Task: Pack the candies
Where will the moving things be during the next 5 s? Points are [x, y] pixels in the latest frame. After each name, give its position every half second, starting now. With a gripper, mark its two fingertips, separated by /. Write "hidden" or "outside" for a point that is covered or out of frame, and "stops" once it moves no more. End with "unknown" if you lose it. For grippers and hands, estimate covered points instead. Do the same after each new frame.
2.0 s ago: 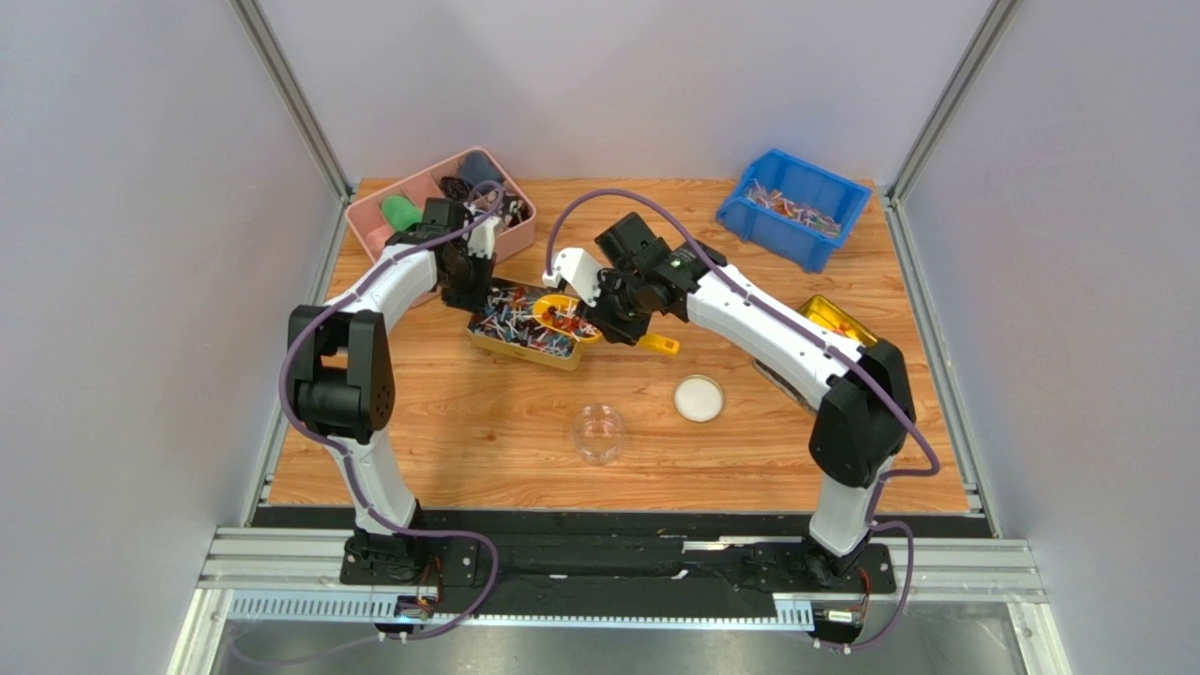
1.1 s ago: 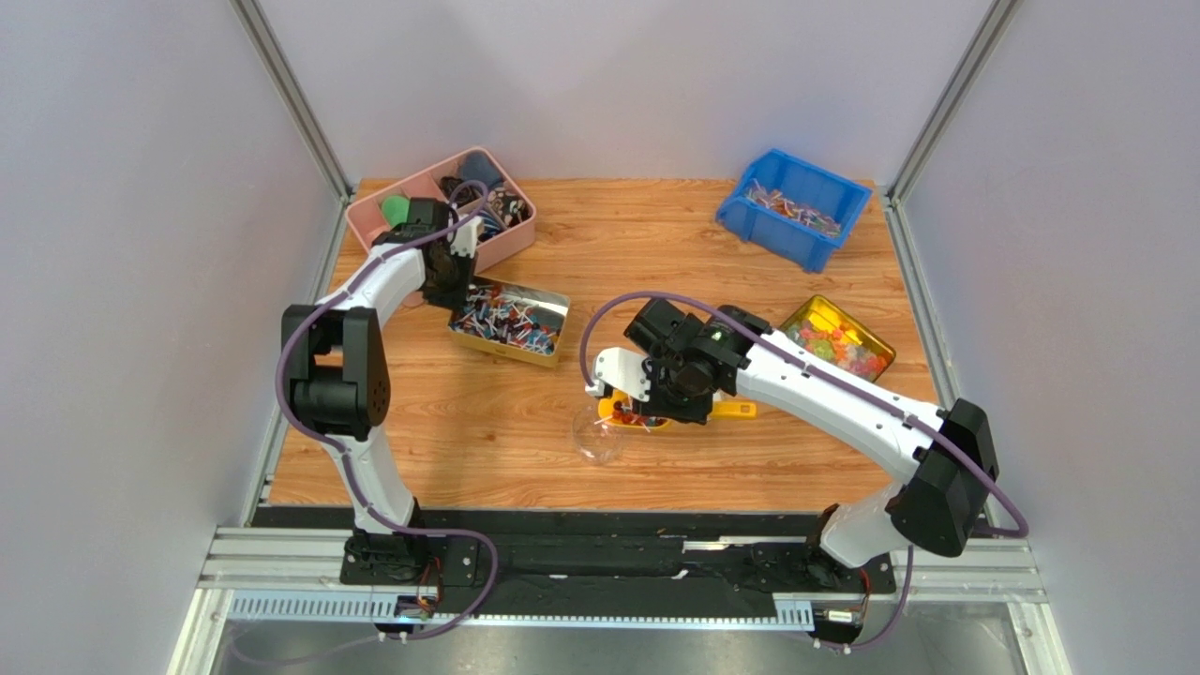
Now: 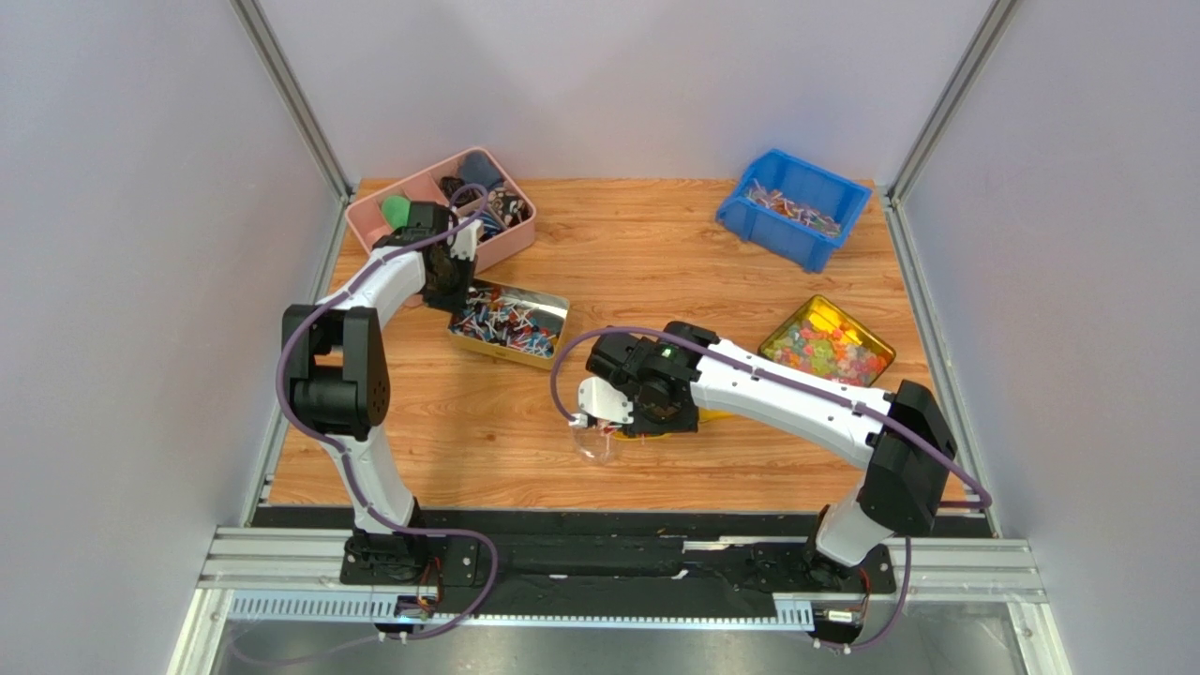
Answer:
yellow plastic scoop: [664, 420] [652, 417] hidden hidden hidden hidden hidden hidden hidden [620, 341] [613, 335]
clear round jar: [594, 435] [603, 442] [607, 446] [614, 448] stops
robot's left gripper: [464, 313]/[464, 313] [464, 312]/[464, 312] [463, 312]/[463, 312] [463, 313]/[463, 313] [462, 315]/[462, 315] [465, 319]/[465, 319] [470, 327]/[470, 327] [464, 313]/[478, 315] [470, 259]/[495, 267] [536, 277]/[546, 285] [553, 291]/[558, 298]
robot's right gripper: [686, 423]/[685, 411] [685, 419]/[683, 408] [683, 420]/[681, 408] [687, 424]/[684, 412] [687, 424]/[684, 413] [687, 416]/[684, 404] [675, 376]/[675, 363] [662, 360]/[664, 348] [641, 348]/[644, 336] [625, 341]/[629, 330] [619, 333]/[623, 322]

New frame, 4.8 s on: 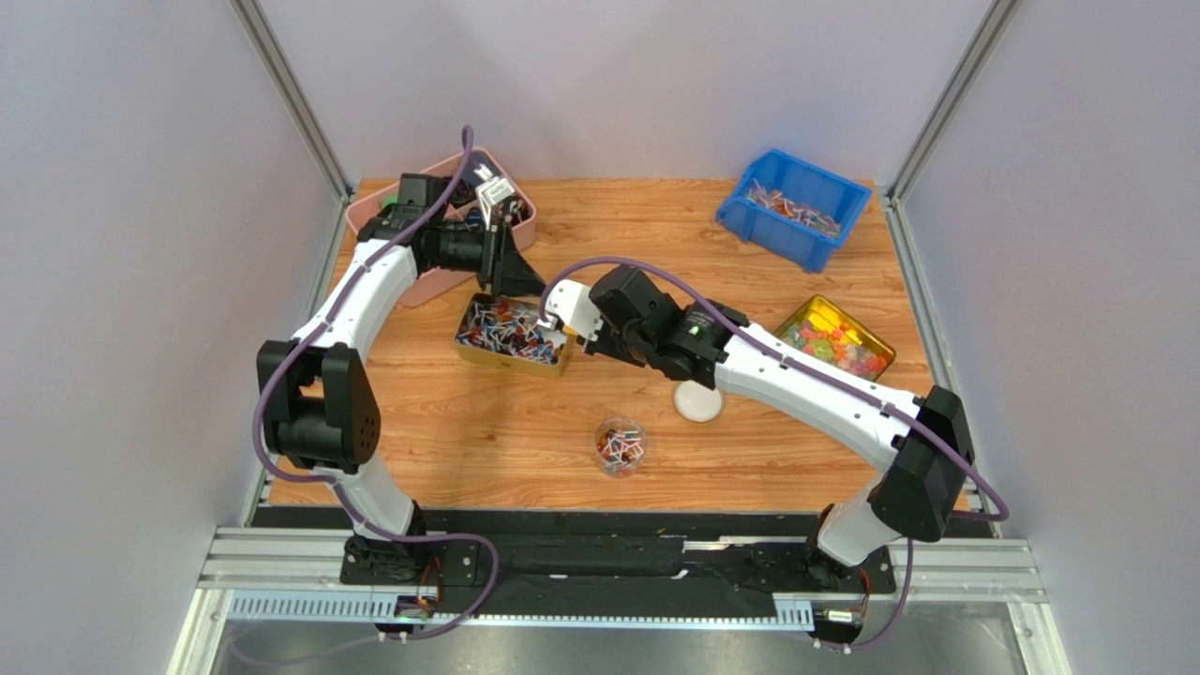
robot's left gripper: [546, 286]/[552, 293] [558, 297]/[561, 300] [562, 305]/[562, 305] [562, 308]/[562, 308] [560, 305]/[560, 305] [524, 274]/[528, 278] [471, 275]/[501, 286] [446, 296]/[473, 305] [450, 314]/[469, 320] [465, 325]/[469, 327] [472, 324]/[472, 324]

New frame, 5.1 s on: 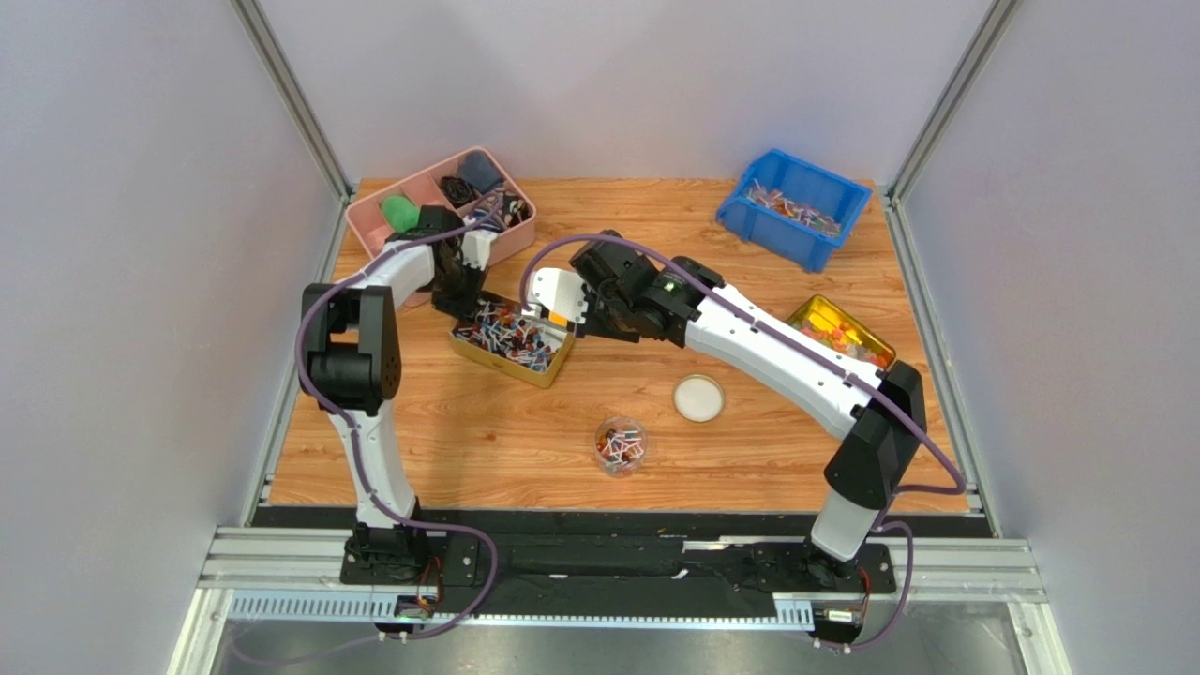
yellow plastic scoop: [600, 319] [597, 316] [599, 312] hidden hidden [564, 326] [554, 331] hidden hidden hidden [535, 343]
robot's left gripper: [473, 323]/[473, 323] [497, 332]/[497, 332] [490, 340]/[490, 340] [487, 328]/[487, 328] stops
robot's right gripper: [616, 324]/[618, 312] [611, 325]/[613, 312] [621, 316]/[623, 303] [617, 322]/[617, 309] [621, 324]/[618, 312] [603, 319]/[599, 308] [588, 331]/[584, 321] [578, 349]/[576, 338] [572, 359]/[571, 348] [553, 358]/[554, 347] [546, 360]/[549, 349]

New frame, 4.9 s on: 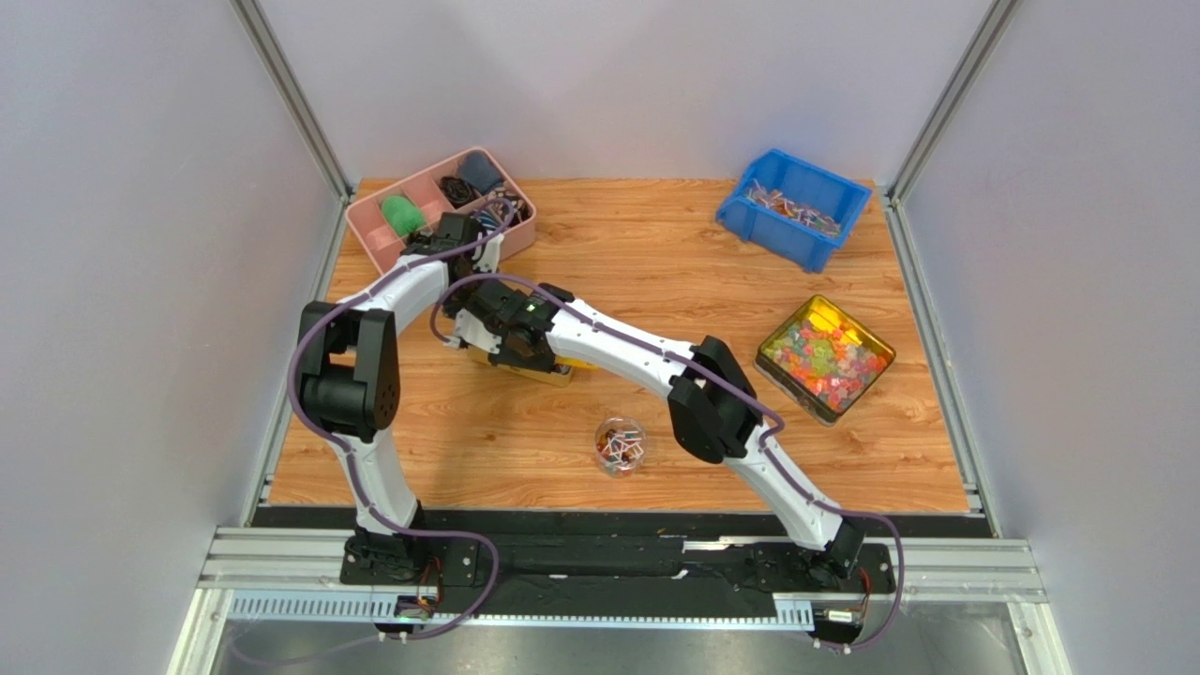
yellow plastic scoop: [532, 345] [547, 336] [561, 333] [575, 339] [600, 348] [646, 380] [685, 418] [696, 430] [696, 431] [691, 427] [688, 426]
robot's right gripper: [546, 362]/[548, 351] [560, 349]/[564, 340] [573, 342]/[578, 333] [584, 347]/[589, 337] [603, 355]/[607, 346] [659, 399]/[661, 388] [703, 433]/[704, 421] [710, 440]/[710, 428] [710, 440]/[710, 428] [705, 433]/[705, 420] [704, 431]/[704, 418]

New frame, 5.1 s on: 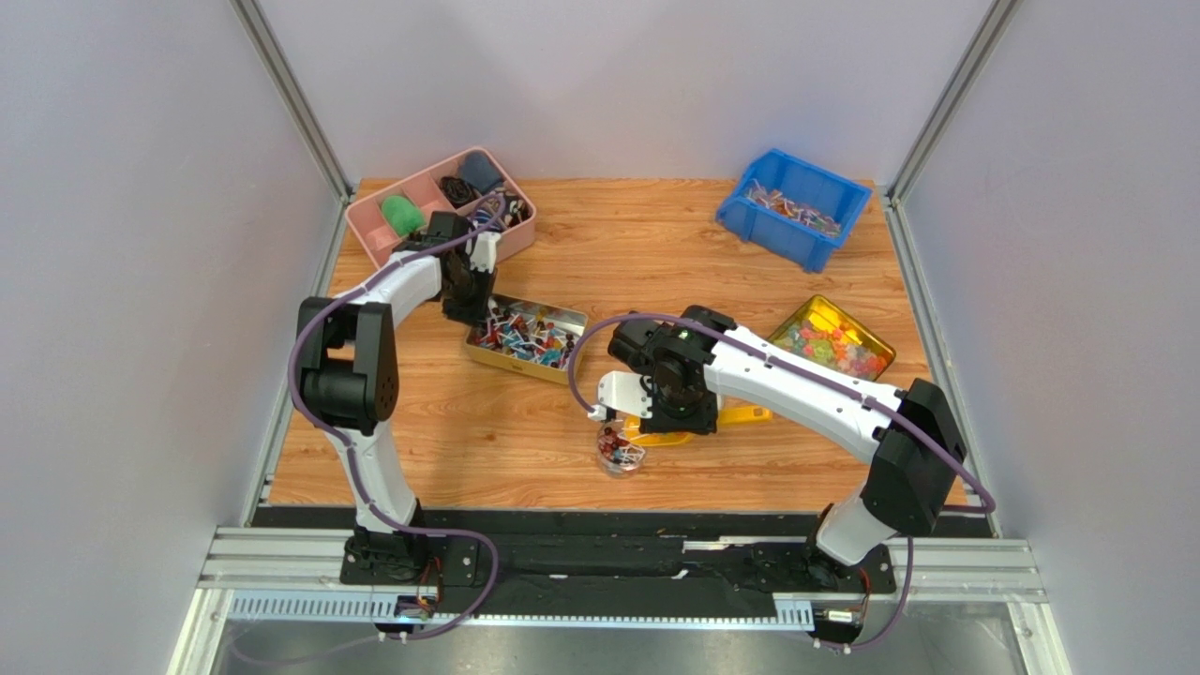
yellow plastic scoop: [688, 426] [688, 426] [686, 424] [685, 422] [682, 423] [677, 424] [656, 398] hidden hidden [647, 334] [641, 332]
robot's right gripper: [705, 430]/[704, 418] [705, 429]/[704, 416] [705, 427]/[704, 414] [704, 423]/[703, 410] [709, 425]/[707, 412] [710, 424]/[707, 411] [695, 393]/[693, 380] [680, 345]/[679, 333] [684, 332]/[686, 320] [654, 343]/[657, 332] [645, 339]/[648, 328]

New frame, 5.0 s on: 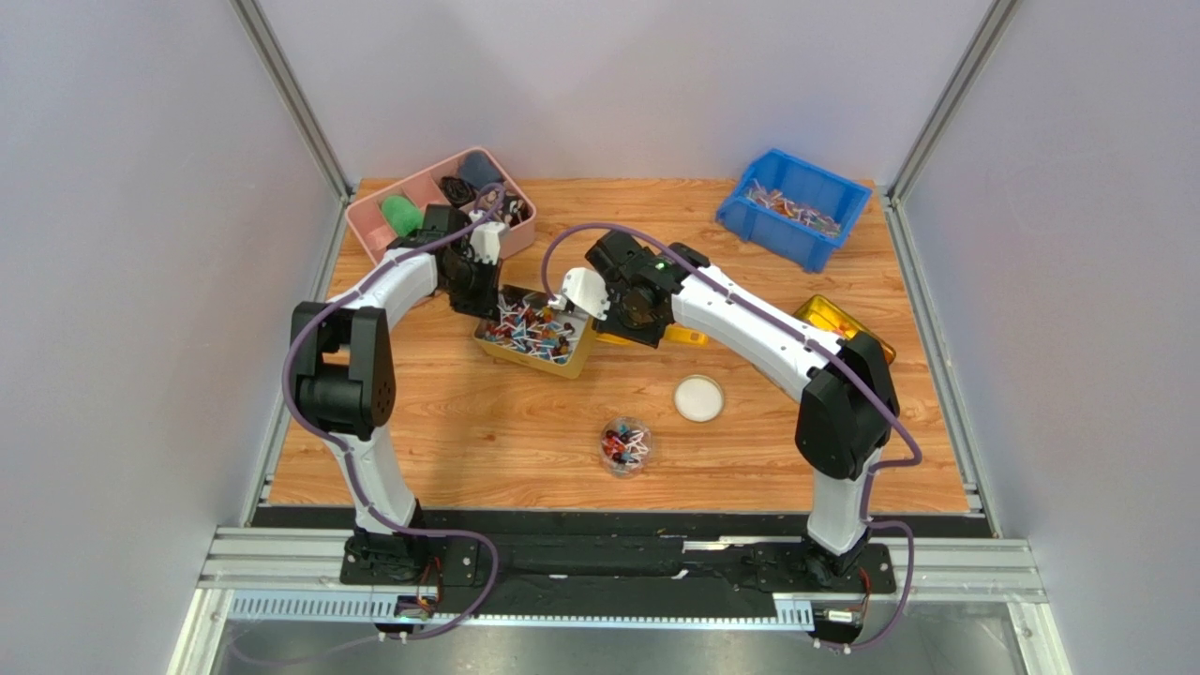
yellow plastic scoop: [641, 332] [637, 326] hidden hidden hidden [589, 330] [569, 336] hidden hidden hidden [551, 347]
robot's right gripper: [645, 339]/[648, 328] [645, 331]/[649, 320] [674, 311]/[677, 299] [676, 281]/[681, 269] [636, 322]/[636, 309] [620, 329]/[618, 317] [602, 334]/[597, 323] [589, 350]/[586, 339] [574, 357]/[574, 346] [557, 361]/[558, 350] [567, 359]/[571, 348]

